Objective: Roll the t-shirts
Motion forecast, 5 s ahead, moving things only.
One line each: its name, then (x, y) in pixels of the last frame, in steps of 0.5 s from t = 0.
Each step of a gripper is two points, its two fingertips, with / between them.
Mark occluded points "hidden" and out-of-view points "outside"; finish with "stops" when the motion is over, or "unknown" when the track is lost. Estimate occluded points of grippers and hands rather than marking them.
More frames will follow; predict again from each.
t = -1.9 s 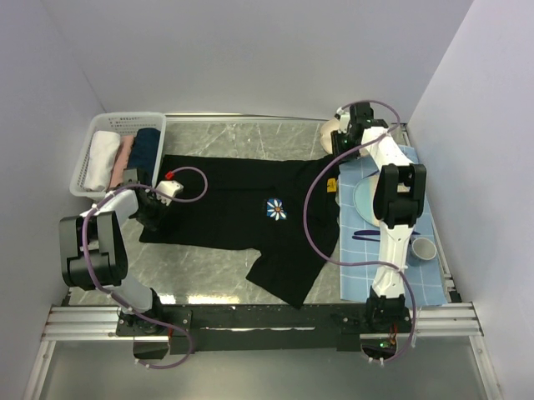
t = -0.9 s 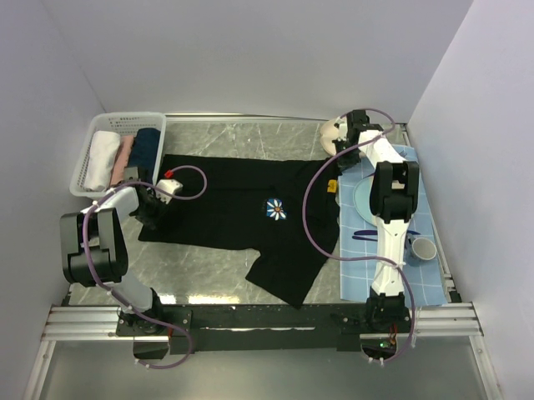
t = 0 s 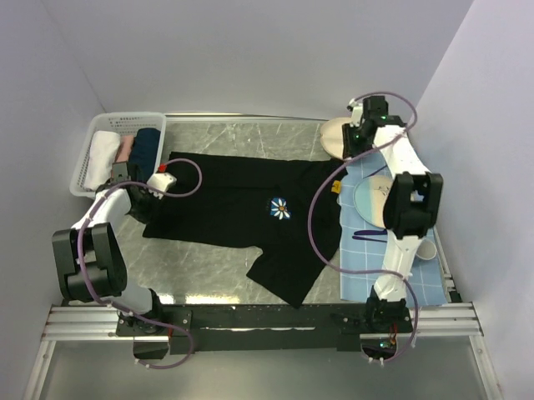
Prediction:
robot's left gripper: (148, 216)/(152, 219) (153, 218)/(157, 221) (155, 224)/(159, 227) (155, 227)/(159, 230) (154, 226)/(158, 228) (155, 228)/(159, 230) (155, 224)/(159, 227) (154, 221)/(158, 224) (151, 221)/(156, 225) (145, 196)/(158, 202) (139, 204)/(155, 209)
robot's right gripper: (342, 158)/(350, 157) (305, 219)/(312, 214) (291, 209)/(296, 200) (287, 214)/(292, 204) (287, 207)/(288, 205) (273, 220)/(276, 214) (297, 183)/(304, 179) (327, 174)/(330, 172) (332, 175)/(339, 171) (307, 218)/(312, 196) (302, 298)/(291, 283)

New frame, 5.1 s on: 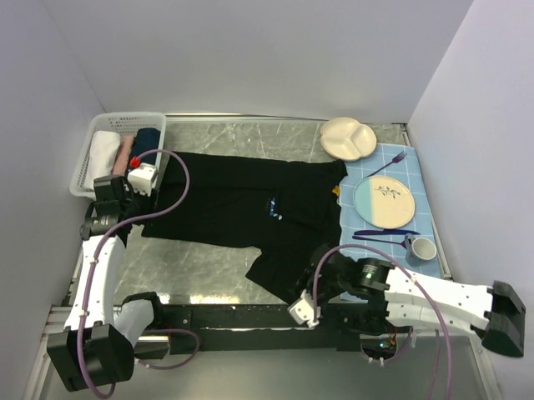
robot's left gripper: (137, 206)/(153, 211) (130, 216)/(147, 220) (129, 223)/(146, 227) (133, 234)/(150, 240) (135, 235)/(148, 238) (138, 232)/(148, 234) (145, 236)/(145, 236) (139, 235)/(139, 235) (137, 242)/(137, 242) (144, 229)/(144, 229) (149, 205)/(149, 205)
robot's right gripper: (299, 304)/(288, 290) (302, 310)/(292, 299) (296, 307)/(296, 307) (284, 276)/(284, 276) (286, 274)/(286, 274) (288, 269)/(288, 269) (294, 271)/(294, 271) (308, 269)/(308, 269) (320, 260)/(320, 260) (319, 226)/(319, 226) (320, 176)/(320, 176)

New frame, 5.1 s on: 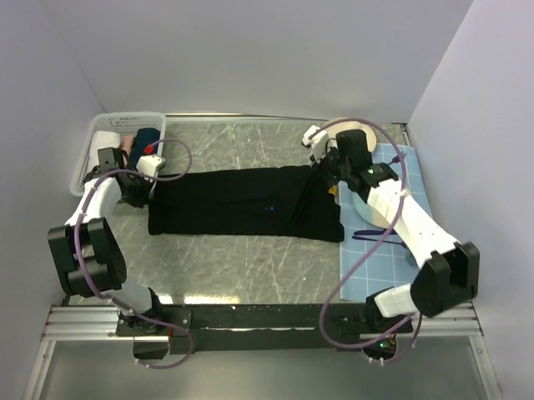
robot's left gripper: (147, 201)/(147, 201) (152, 201)/(152, 201) (149, 206)/(149, 206) (148, 206)/(148, 206) (145, 202)/(152, 205) (158, 196)/(168, 202) (161, 216)/(169, 222) (161, 216)/(169, 222) (162, 216)/(169, 222) (155, 206)/(171, 218) (164, 216)/(167, 236)
robot's right gripper: (320, 171)/(320, 171) (316, 163)/(316, 163) (313, 154)/(313, 154) (316, 149)/(316, 149) (315, 151)/(322, 147) (302, 155)/(313, 148) (272, 178)/(280, 170) (268, 179)/(276, 172) (270, 175)/(271, 175) (263, 172)/(272, 167) (270, 152)/(282, 146)

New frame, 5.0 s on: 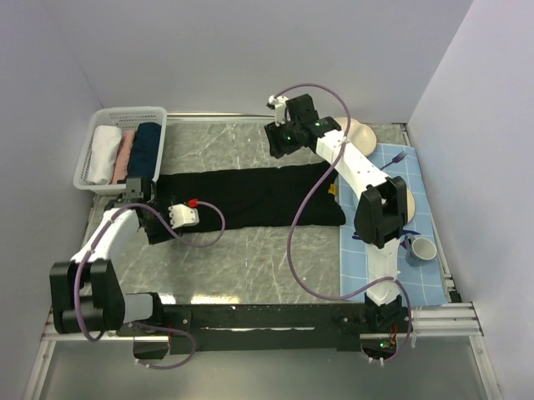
black t-shirt: (246, 198) (247, 198) (248, 198) (250, 201) (252, 207) (255, 212) (252, 209) (249, 207) (254, 209) (260, 212) (260, 212)
robot's left gripper: (164, 216)/(167, 237) (166, 212)/(168, 231) (166, 225)/(166, 230) (167, 229)/(167, 229) (164, 252)/(164, 252) (172, 250)/(172, 250) (191, 271)/(191, 271) (218, 271)/(217, 272) (268, 274)/(263, 280) (296, 235)/(288, 258) (266, 167)/(268, 169)
robot's right gripper: (271, 154)/(283, 148) (278, 162)/(289, 156) (280, 161)/(293, 155) (296, 173)/(316, 169) (308, 186)/(327, 182) (305, 185)/(310, 184) (288, 165)/(289, 165) (282, 155)/(282, 155) (267, 136)/(268, 135) (269, 127)/(286, 116) (286, 133)/(295, 132)

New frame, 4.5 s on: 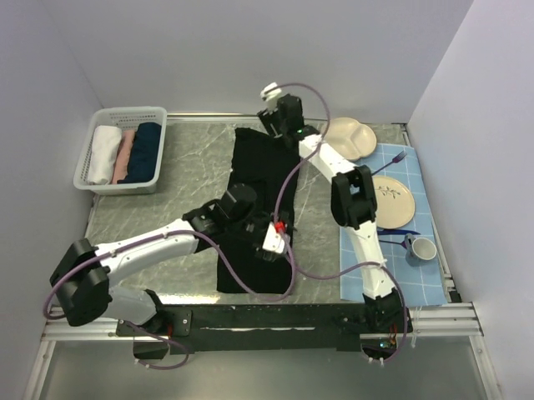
robot's left gripper: (297, 231)/(289, 255) (262, 166)/(263, 167) (278, 187)/(278, 187) (277, 206)/(277, 206) (282, 252)/(282, 252) (289, 289)/(289, 289) (306, 275)/(310, 280) (226, 227)/(250, 225) (207, 278)/(222, 268) (218, 289)/(227, 283) (222, 288)/(224, 287)
robot's right gripper: (270, 124)/(287, 114) (286, 136)/(293, 136) (278, 164)/(281, 164) (278, 156)/(279, 156) (289, 144)/(302, 148) (303, 210)/(316, 216) (317, 219)/(331, 226) (294, 259)/(308, 263) (287, 289)/(299, 294) (282, 288)/(293, 294) (287, 287)/(296, 293)

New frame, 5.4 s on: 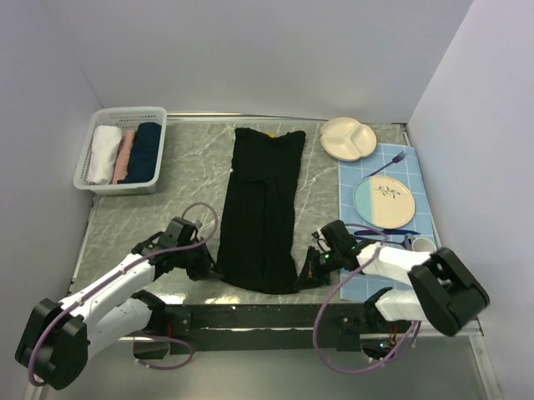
black t-shirt: (261, 211) (262, 205) (262, 207) (263, 209) (263, 204) (263, 199) stops
robot's left gripper: (222, 275)/(222, 275) (228, 259)/(228, 259) (225, 270)/(225, 270) (224, 268)/(224, 268) (226, 254)/(226, 254) (223, 246)/(224, 245) (211, 235)/(220, 229) (210, 196)/(223, 214) (225, 241)/(223, 267) (232, 245)/(227, 266) (240, 254)/(235, 269)
robot's right gripper: (294, 286)/(294, 286) (296, 272)/(296, 272) (294, 279)/(294, 279) (296, 279)/(296, 279) (291, 265)/(291, 265) (290, 250)/(290, 251) (293, 226)/(303, 235) (292, 230)/(300, 212) (291, 263)/(287, 239) (288, 273)/(281, 251) (286, 273)/(279, 254)

